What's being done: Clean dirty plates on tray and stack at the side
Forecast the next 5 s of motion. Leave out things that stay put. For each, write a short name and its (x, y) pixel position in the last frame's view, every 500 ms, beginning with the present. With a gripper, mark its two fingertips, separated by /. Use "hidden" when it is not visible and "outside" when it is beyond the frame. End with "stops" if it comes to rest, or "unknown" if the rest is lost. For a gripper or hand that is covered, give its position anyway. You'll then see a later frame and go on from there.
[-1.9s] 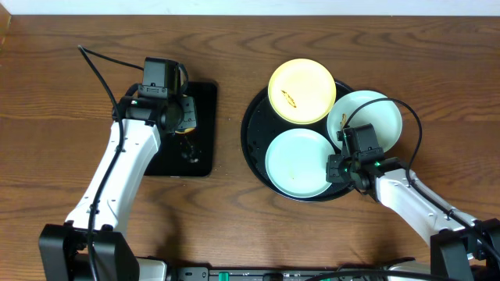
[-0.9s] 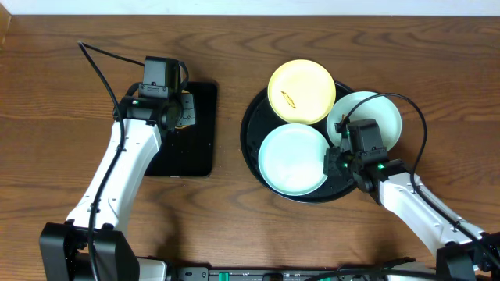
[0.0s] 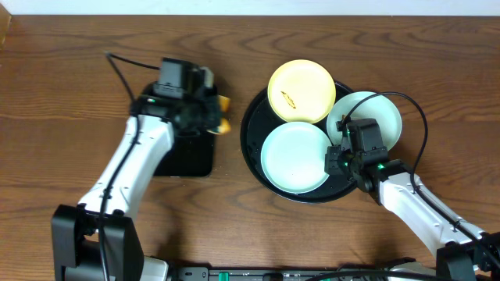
orange and green sponge: (220, 115) (292, 155) (308, 170) (295, 152) (273, 122) (277, 135) (280, 149) (285, 161) (296, 164) (281, 147) (216, 125)
robot's left gripper: (221, 115)/(222, 115) (304, 160)/(306, 161) (304, 166)/(305, 167) (294, 168)/(296, 169) (271, 135)/(273, 135) (268, 141)/(270, 141) (282, 151)/(283, 152) (281, 157)/(283, 158) (294, 170)/(295, 170) (303, 126)/(304, 127) (208, 123)/(210, 123)

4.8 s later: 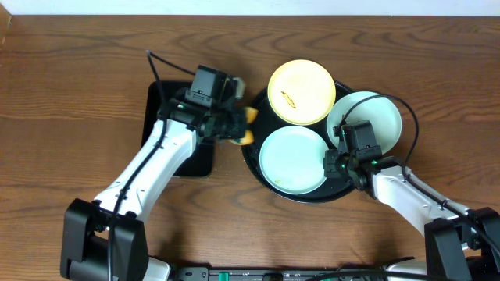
orange and green sponge: (245, 126) (195, 130) (186, 141) stops
pale green plate: (295, 160) (295, 160) (297, 151) (301, 127) (308, 111) (337, 96) (417, 77) (449, 118) stops
pale green plate: (364, 123) (364, 123) (364, 123) (364, 123) (364, 123) (364, 123) (364, 123) (364, 123) (364, 123) (363, 126) (350, 137)
robot's left gripper: (240, 125)/(241, 125) (182, 125)/(184, 125) (184, 136)/(186, 136) (181, 136)/(189, 135) (170, 137)/(199, 135) stops
robot's right gripper: (328, 160)/(331, 160) (326, 159)/(332, 159) (337, 137)/(337, 137) (344, 117)/(344, 117) (335, 111)/(335, 111) (345, 98)/(345, 98) (485, 89)/(485, 89) (469, 120)/(487, 134) (423, 100)/(435, 103) (399, 124)/(405, 125) (395, 135)/(395, 135)

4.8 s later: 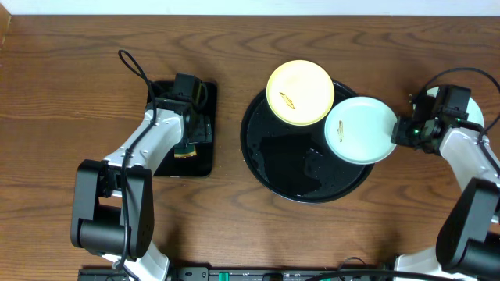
pale green plate: (362, 130) (332, 146) (324, 152) (319, 155) (319, 155) (319, 155) (319, 155) (319, 155) (319, 155) (316, 154) (311, 152)
robot's left gripper: (168, 137)/(200, 134) (168, 137)/(200, 134) (168, 137)/(200, 134) (168, 137)/(200, 134) (169, 123)/(201, 120) (173, 141)/(188, 139) (170, 130)/(190, 126) (171, 152)/(192, 148) (168, 143)/(194, 137) (171, 143)/(190, 139) (179, 138)/(181, 137)
robot's right gripper: (397, 132)/(397, 132) (366, 152)/(366, 152) (342, 160)/(356, 161) (347, 148)/(356, 149) (349, 150)/(351, 150) (348, 150)/(351, 150) (348, 150)/(351, 150) (348, 150)/(351, 150) (347, 150)/(352, 150) (347, 145)/(348, 145) (342, 146)/(342, 146)

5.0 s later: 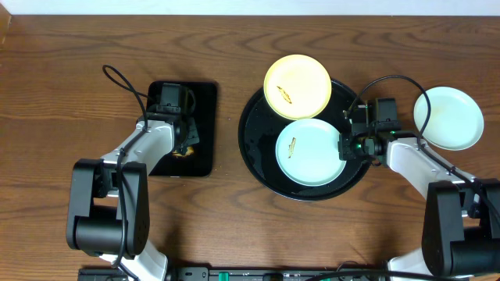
orange and green sponge: (182, 143) (173, 119) (177, 123) (179, 116) (267, 130) (275, 136) (283, 142) (293, 148) (303, 154) (307, 119) (306, 103)
robot's left gripper: (179, 138)/(181, 137) (169, 108)/(171, 108) (173, 113)/(175, 112) (178, 109)/(180, 109) (269, 122)/(270, 123) (293, 139)/(294, 139) (290, 141)/(292, 141) (295, 140)/(296, 141) (305, 153)/(307, 154) (320, 109)/(321, 109) (299, 105)/(300, 105)

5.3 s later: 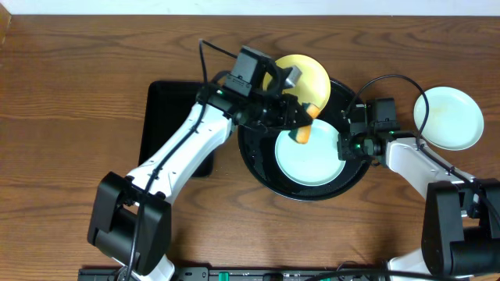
orange and green sponge: (304, 123) (231, 109) (175, 131) (174, 141) (175, 143) (174, 143) (176, 141) (177, 140) (181, 139) (187, 140) (258, 137)
pale green plate: (310, 152) (310, 152) (310, 152) (310, 152) (310, 152) (310, 152) (315, 146) (320, 141) (318, 144) (312, 155) (311, 157)
robot's left gripper: (310, 120)/(311, 120) (223, 100)/(224, 100) (171, 126)/(174, 125) (161, 142)/(186, 134) (167, 146)/(182, 141) (163, 138)/(186, 131) (178, 135)/(179, 134) (175, 128)/(176, 128) (175, 130)/(177, 129) (186, 130)/(188, 130) (262, 127)/(263, 127)
robot's right gripper: (341, 145)/(341, 145) (341, 146)/(342, 146) (336, 147)/(344, 147) (336, 147)/(344, 147) (335, 147)/(344, 147) (335, 147)/(344, 147) (341, 146)/(341, 146) (350, 135)/(350, 135) (353, 132)/(353, 132) (344, 149)/(344, 149) (343, 151)/(343, 151)

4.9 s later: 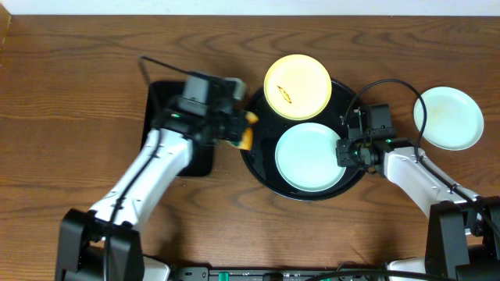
orange and green sponge: (244, 130) (314, 165) (312, 166) (305, 158) (269, 147) (232, 136) (198, 143) (180, 148) stops
pale green plate: (311, 157) (311, 158) (311, 158) (311, 158) (311, 158) (310, 158) (320, 142) (312, 125) (306, 107) (346, 102) (411, 107)
robot's left gripper: (240, 121)/(241, 121) (318, 156)/(320, 157) (316, 159)/(318, 159) (307, 151)/(308, 151) (292, 136)/(294, 137) (248, 120)/(250, 120) (188, 136)/(190, 135) (174, 137)/(177, 137) stops
robot's right gripper: (343, 150)/(343, 150) (343, 152)/(343, 152) (343, 152)/(343, 152) (343, 152)/(343, 152) (343, 152)/(343, 152) (338, 156)/(348, 155) (351, 144)/(351, 144) (350, 109)/(350, 109) (335, 102)/(335, 102) (342, 95)/(342, 95) outside

